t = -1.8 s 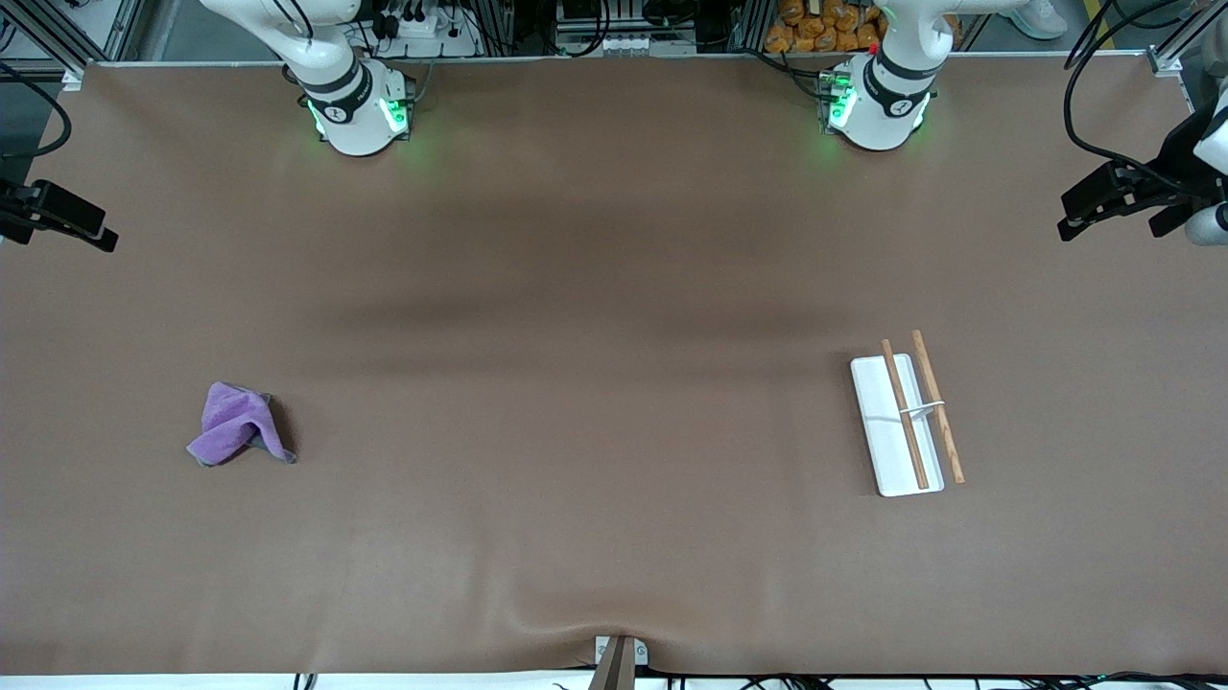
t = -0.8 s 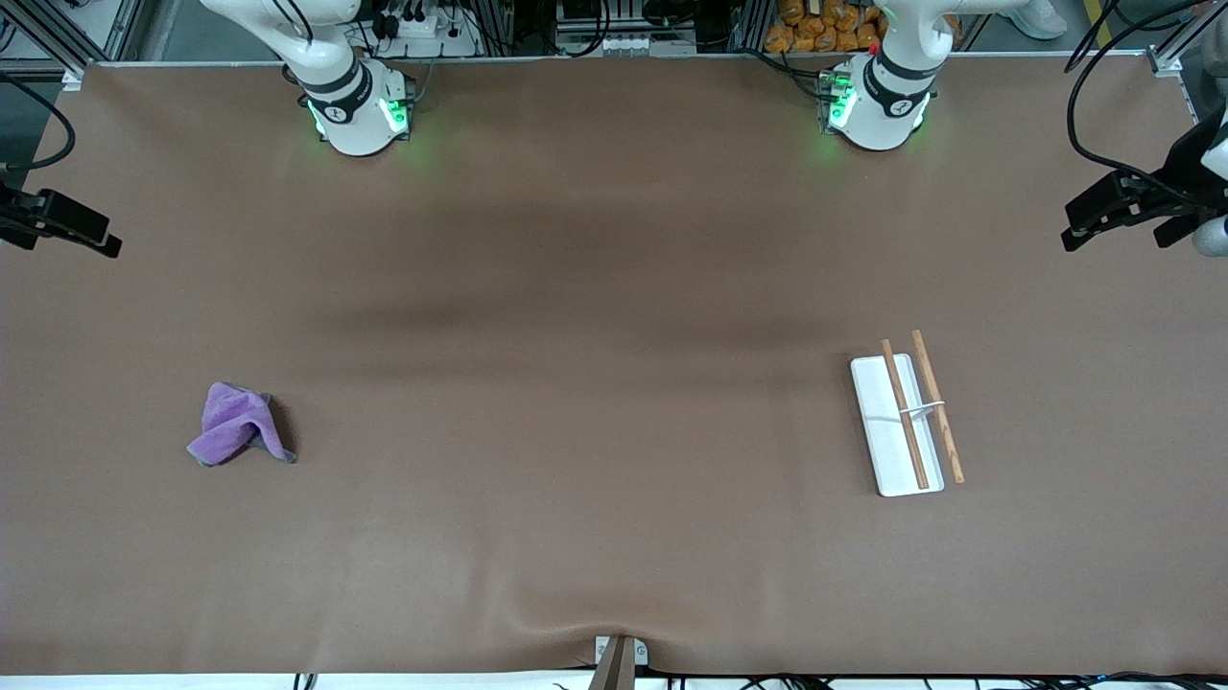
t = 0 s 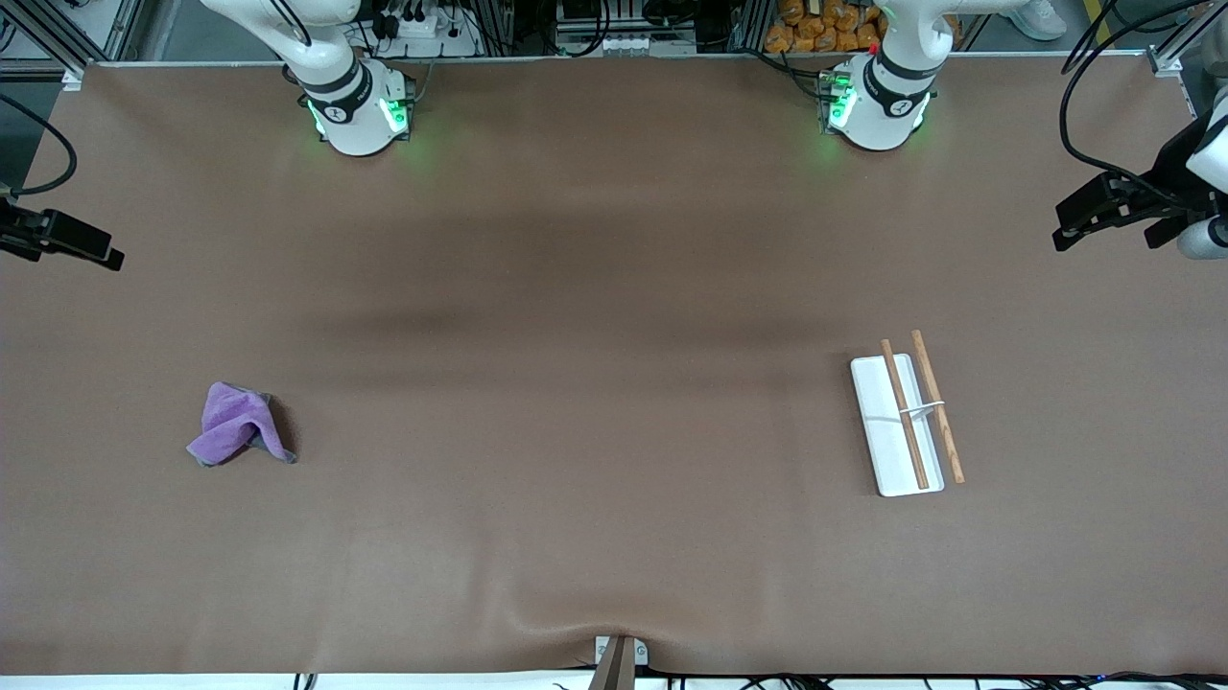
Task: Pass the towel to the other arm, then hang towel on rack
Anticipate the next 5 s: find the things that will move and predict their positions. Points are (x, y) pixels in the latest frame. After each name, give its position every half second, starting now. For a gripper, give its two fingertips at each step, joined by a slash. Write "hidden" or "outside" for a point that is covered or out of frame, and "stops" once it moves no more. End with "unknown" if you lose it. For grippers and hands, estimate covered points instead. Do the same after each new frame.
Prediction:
robot's right gripper: (46, 255)/(120, 263) (51, 279)/(121, 290) (95, 321)/(159, 332) (109, 359)/(167, 370) (148, 386)/(202, 385) (173, 415)/(226, 394) (179, 436)/(226, 401) (198, 439)/(241, 403) (208, 441)/(250, 405) (216, 441)/(257, 406) (225, 438)/(258, 409)

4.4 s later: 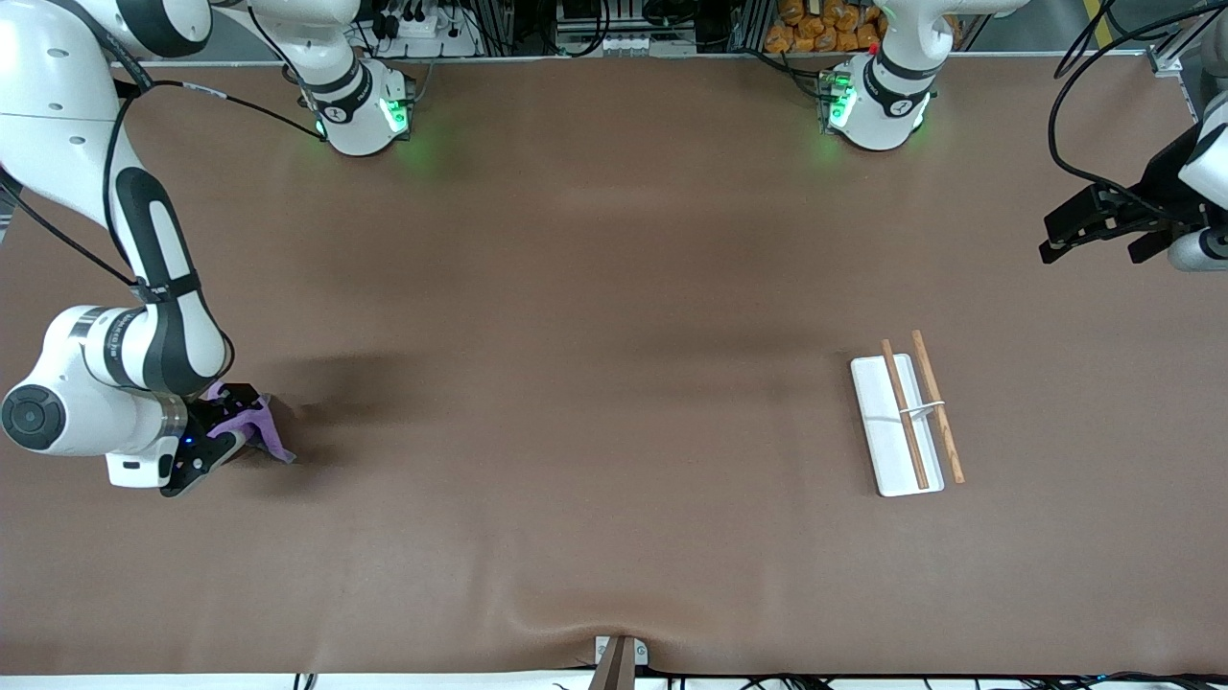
purple and grey towel: (238, 424) (238, 424) (239, 424) (239, 424) (240, 424) (237, 432) (247, 438) (254, 435) (275, 426) (317, 408) (397, 388)
robot's left gripper: (1046, 257)/(1128, 256) (1045, 257)/(1126, 256) (1038, 257)/(1118, 257) (1037, 261)/(1117, 262) (1034, 268)/(1113, 269) (1033, 271)/(1112, 272) (1033, 272)/(1112, 272) (1034, 273)/(1113, 273) (1034, 273)/(1113, 274) (1035, 275)/(1114, 276) (1027, 287)/(1104, 287)
robot's right gripper: (214, 441)/(255, 405) (224, 438)/(258, 409) (237, 430)/(253, 416) (245, 424)/(246, 422) (245, 424)/(246, 422) (235, 428)/(236, 427) (208, 429)/(209, 428) (218, 424)/(220, 423) (231, 420)/(232, 418) (286, 395)/(287, 394) (370, 370)/(372, 369)

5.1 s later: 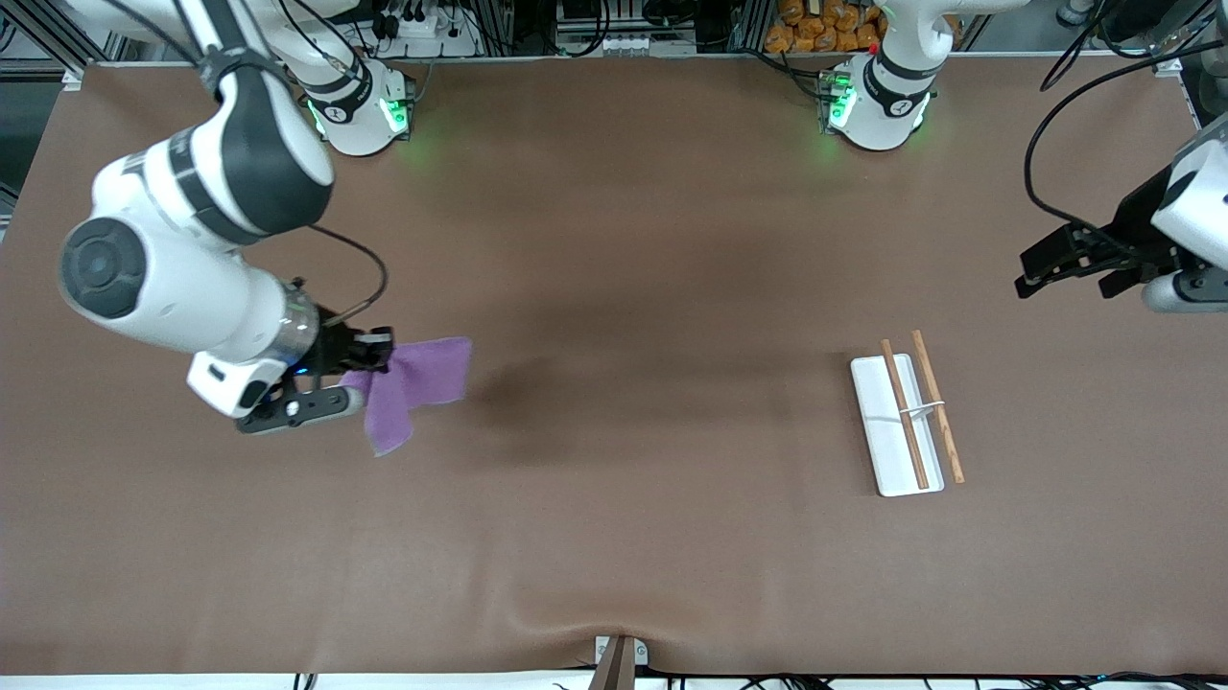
purple and grey towel: (409, 385) (478, 376) (547, 366) (616, 357) (641, 351) (665, 346) (682, 342) stops
robot's left gripper: (1022, 291)/(1098, 290) (1000, 305)/(1075, 304) (966, 318)/(1038, 314) (860, 368)/(911, 360) (795, 401)/(837, 375) (771, 419)/(800, 384) (742, 418)/(763, 372) (715, 397)/(740, 357) (710, 386)/(728, 357) (710, 377)/(717, 365) (724, 373)/(725, 371)
robot's right gripper: (383, 366)/(385, 365) (451, 347)/(453, 347) (561, 350)/(563, 350) (625, 319)/(627, 318) (663, 313)/(665, 312) (687, 308)/(688, 307) stops

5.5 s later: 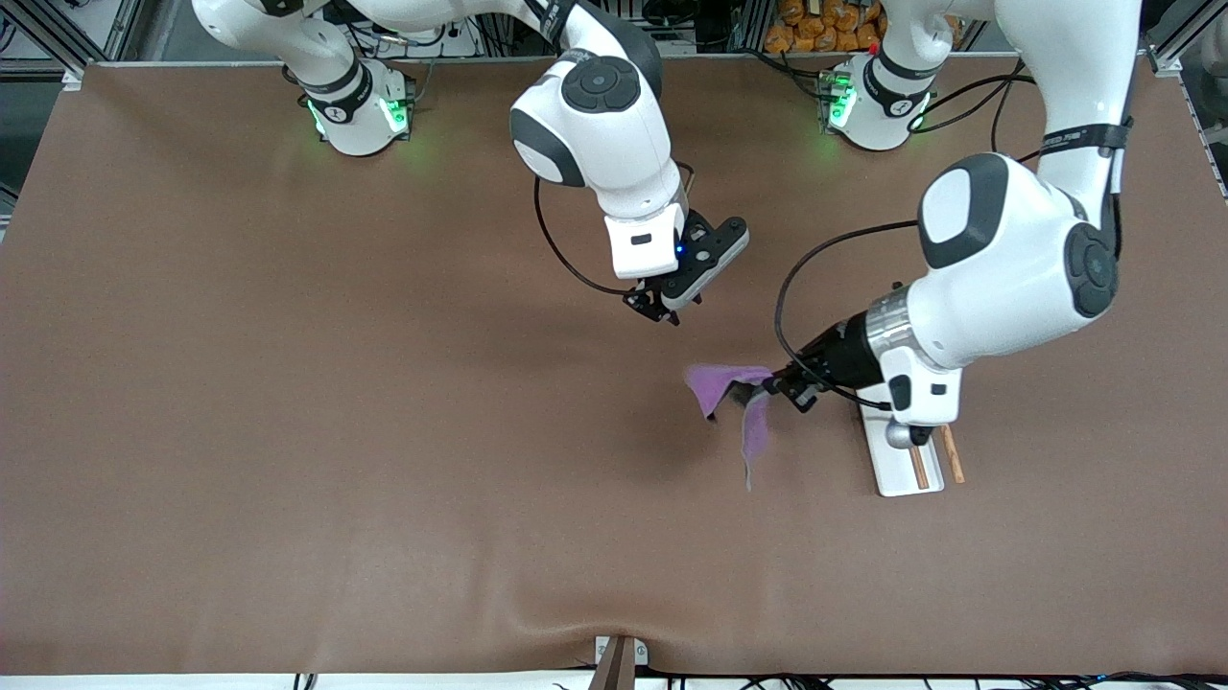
purple and grey towel: (735, 397) (769, 408) (843, 413) (873, 399) (888, 394) (907, 397) (923, 399) (930, 399) (935, 399) (936, 399) (924, 399)
robot's left gripper: (765, 384)/(766, 383) (816, 406)/(817, 404) (879, 402)/(881, 401) (902, 383)/(904, 381) (940, 383)/(941, 382) (973, 384)/(974, 383) (1002, 386)/(1003, 385) (1017, 388)/(1018, 387) (1030, 388)/(1032, 388) (1032, 393)/(1033, 392) (1030, 396)/(1048, 389)
robot's right gripper: (677, 319)/(694, 302) (640, 341)/(686, 300) (507, 398)/(567, 365) (350, 415)/(418, 395) (217, 359)/(294, 350) (120, 321)/(203, 315) (28, 267)/(111, 266) (40, 220)/(124, 218) (24, 218)/(105, 218) stops

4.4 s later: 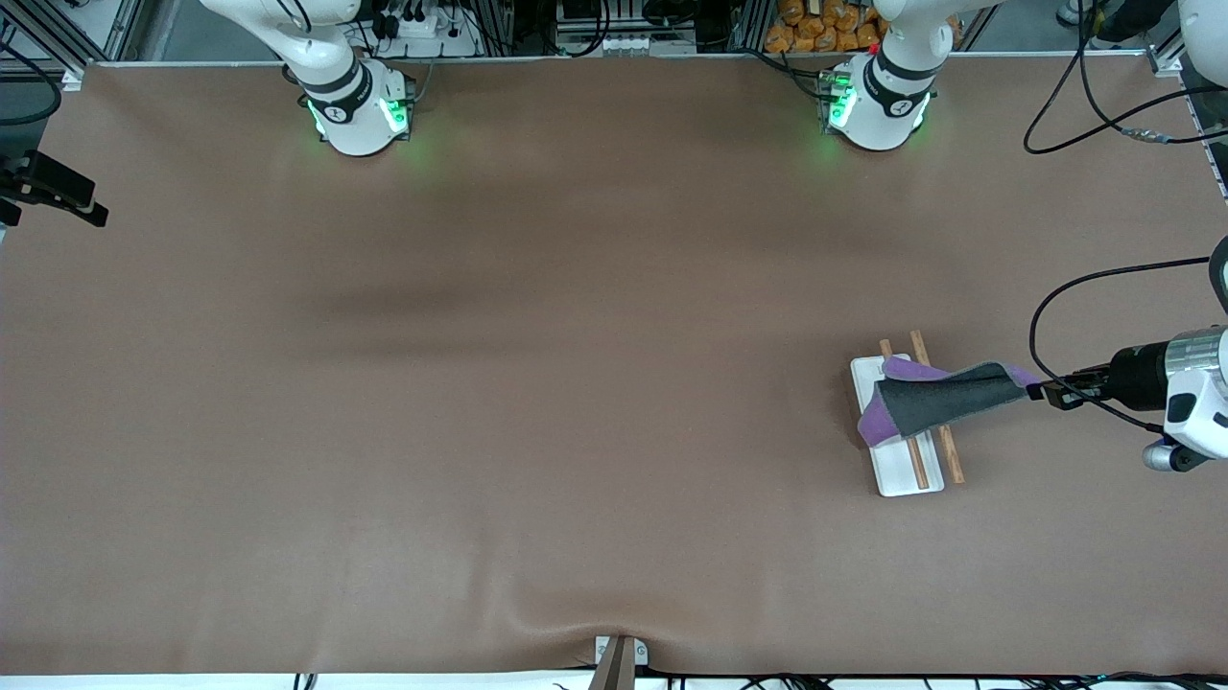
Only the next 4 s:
purple and grey towel: (938, 399) (926, 399) (914, 399) stops
robot's left gripper: (1032, 392)/(1034, 392) (1033, 395)/(1043, 391) (1034, 402)/(1074, 386) (1073, 380)/(1134, 368) (1105, 335)/(1181, 326) (1094, 273)/(1178, 268) (1037, 272)/(1118, 270) (1055, 254)/(1135, 249) (1046, 239)/(1125, 233)

